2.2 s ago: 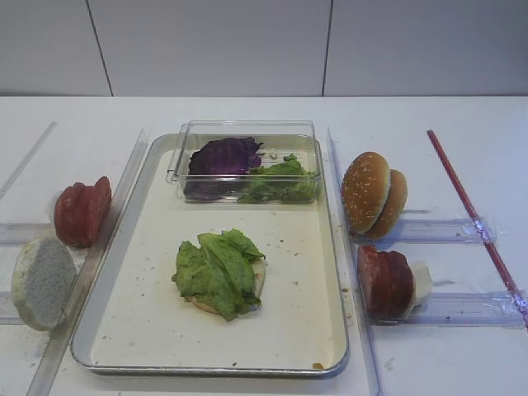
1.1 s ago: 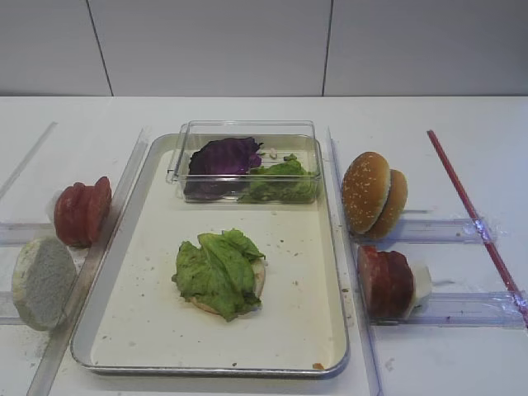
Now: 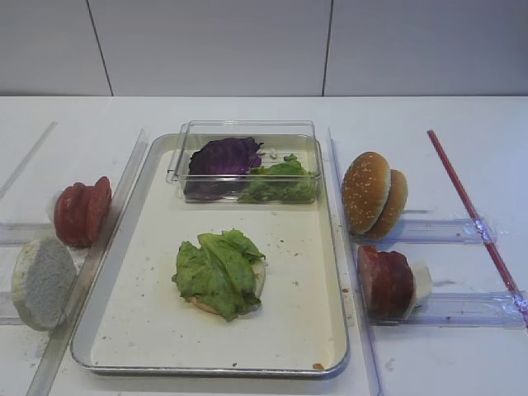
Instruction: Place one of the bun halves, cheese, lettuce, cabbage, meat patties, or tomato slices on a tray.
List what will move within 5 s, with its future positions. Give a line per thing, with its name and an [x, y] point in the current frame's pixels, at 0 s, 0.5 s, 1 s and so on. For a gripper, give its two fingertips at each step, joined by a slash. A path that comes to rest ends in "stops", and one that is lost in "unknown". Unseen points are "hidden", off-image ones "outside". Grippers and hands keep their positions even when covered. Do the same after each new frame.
robot's left gripper: outside outside outside outside/[7, 148] [18, 152]/[60, 159] [59, 170]/[95, 174] [78, 166]/[111, 171] [91, 187]/[122, 190] [91, 198]/[118, 201] [93, 198]/[113, 200] [101, 197]/[106, 198]

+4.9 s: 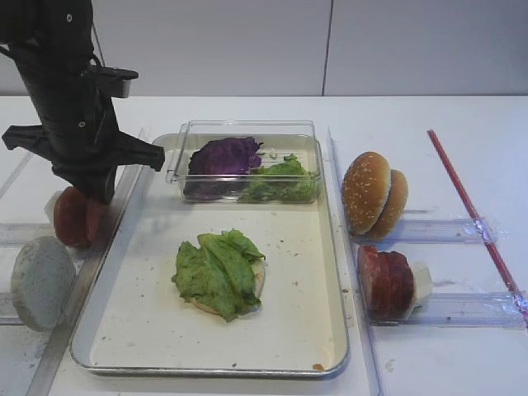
red tomato slice: [97, 210] [95, 201] [95, 191] [97, 176] [109, 175] [140, 185] [165, 165] [201, 167] [221, 217] [222, 245] [223, 252]
robot's left gripper: [100, 197]/[107, 198] [101, 196]/[105, 197] [89, 173]/[94, 174] [92, 150]/[97, 150] [104, 155]/[109, 154] [152, 180]/[156, 179] [165, 151]/[168, 149] [197, 152]/[200, 150] [217, 205]/[220, 203] [221, 231]/[223, 229] [219, 237]/[222, 235]

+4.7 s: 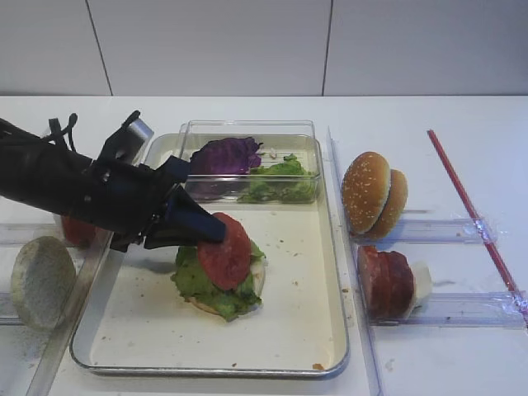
robot's left gripper: [220, 237]/[222, 235] [219, 238]/[221, 236] [215, 243]/[228, 231] [212, 246]/[232, 228] [202, 235]/[224, 220] [182, 214]/[207, 204] [153, 176]/[181, 170] [120, 159]/[151, 157] [68, 163]/[102, 167] [17, 127]/[56, 135] outside/[8, 73]

